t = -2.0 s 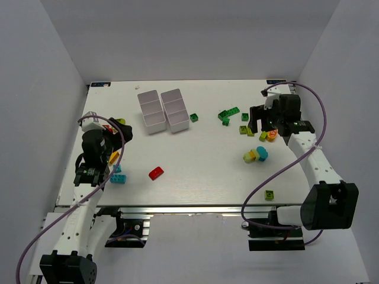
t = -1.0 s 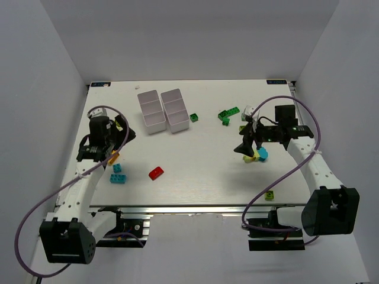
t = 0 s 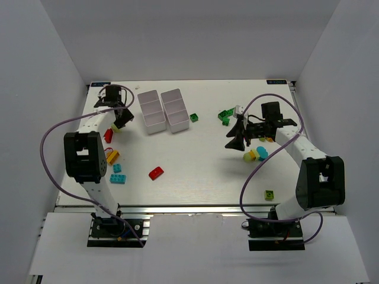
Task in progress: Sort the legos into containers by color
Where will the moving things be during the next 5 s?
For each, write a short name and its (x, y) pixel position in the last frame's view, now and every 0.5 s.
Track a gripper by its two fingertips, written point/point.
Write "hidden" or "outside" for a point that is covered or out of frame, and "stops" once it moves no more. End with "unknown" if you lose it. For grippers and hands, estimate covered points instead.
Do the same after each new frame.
small lime brick: hidden (121, 122) (121, 122) (121, 121) (127, 117) (148, 115) (150, 109) (151, 104) (151, 105) hidden hidden
robot's left gripper: (124, 125)/(130, 120) (117, 125)/(123, 114) (119, 126)/(124, 115) (117, 123)/(119, 117) (122, 114)/(126, 109) (147, 113)/(150, 108) (146, 107)/(148, 100) (147, 105)/(148, 99) (147, 107)/(148, 100) (147, 107)/(148, 99) (141, 105)/(146, 98)
robot's right gripper: (225, 146)/(226, 136) (225, 145)/(227, 135) (226, 145)/(228, 135) (226, 145)/(228, 135) (228, 140)/(228, 140) (227, 141)/(227, 141) (228, 142)/(228, 142) (228, 143)/(228, 143) (228, 143)/(228, 143) (229, 144)/(229, 144) (231, 144)/(239, 134)

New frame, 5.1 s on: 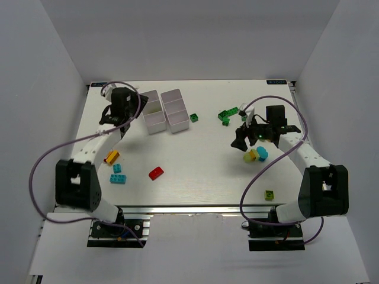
robot's left gripper: (141, 105)/(146, 98) (123, 133)/(135, 123) (120, 139)/(133, 128) (118, 141)/(132, 130) (118, 141)/(132, 131) (115, 140)/(129, 130) (113, 147)/(126, 136) (112, 150)/(125, 139) (112, 151)/(125, 140) (126, 139)/(127, 139) (142, 142)/(153, 135)
robot's right gripper: (231, 144)/(239, 134) (239, 136)/(246, 123) (241, 136)/(240, 125) (243, 137)/(241, 128) (235, 134)/(235, 128) (167, 116)/(169, 110) (149, 105)/(153, 101) (147, 105)/(151, 101) (145, 107)/(152, 99) (161, 109)/(165, 97) (235, 129)/(243, 120)

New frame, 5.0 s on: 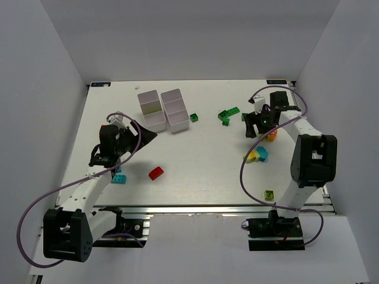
rectangular lime brick: hidden hidden (250, 131) (219, 124) (185, 116) (152, 109) hidden hidden (153, 111) stops
robot's left gripper: (145, 141)/(156, 134) (146, 141)/(156, 134) (145, 141)/(156, 134) (138, 140)/(150, 132) (126, 145)/(140, 136) (117, 150)/(131, 139) (116, 153)/(130, 142) (115, 156)/(130, 144) (116, 157)/(130, 145) (135, 140)/(140, 138) (183, 126)/(191, 124)
robot's right gripper: (247, 136)/(259, 130) (246, 131)/(258, 129) (247, 133)/(252, 132) (217, 125)/(220, 120) (167, 118)/(167, 111) (151, 111)/(152, 104) (147, 111)/(149, 104) (146, 111)/(148, 104) (146, 114)/(151, 101) (154, 114)/(159, 99) (245, 103)/(252, 98)

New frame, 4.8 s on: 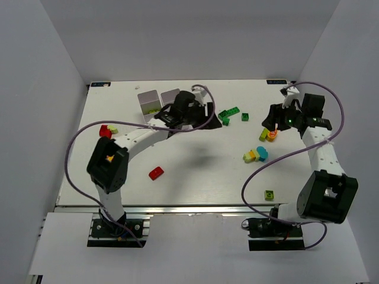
joined lime and round orange bricks: (269, 134) (269, 134) (269, 134) (269, 134) (269, 135) (269, 135) (257, 138) (244, 130) (235, 133) stops
robot's left gripper: (212, 125)/(222, 126) (241, 133)/(251, 138) (257, 131)/(267, 137) (256, 134)/(267, 142) (256, 132)/(265, 139) (259, 135)/(262, 137) (244, 141)/(247, 143) (230, 127)/(233, 129) (224, 135)/(227, 136) (222, 134)/(226, 136) (221, 132)/(225, 134)
robot's right gripper: (263, 123)/(274, 121) (280, 123)/(293, 124) (278, 128)/(290, 128) (278, 129)/(290, 130) (279, 129)/(290, 130) (277, 133)/(288, 134) (271, 137)/(280, 138) (249, 136)/(256, 142) (238, 130)/(242, 137) (234, 131)/(237, 136) (235, 131)/(239, 137)

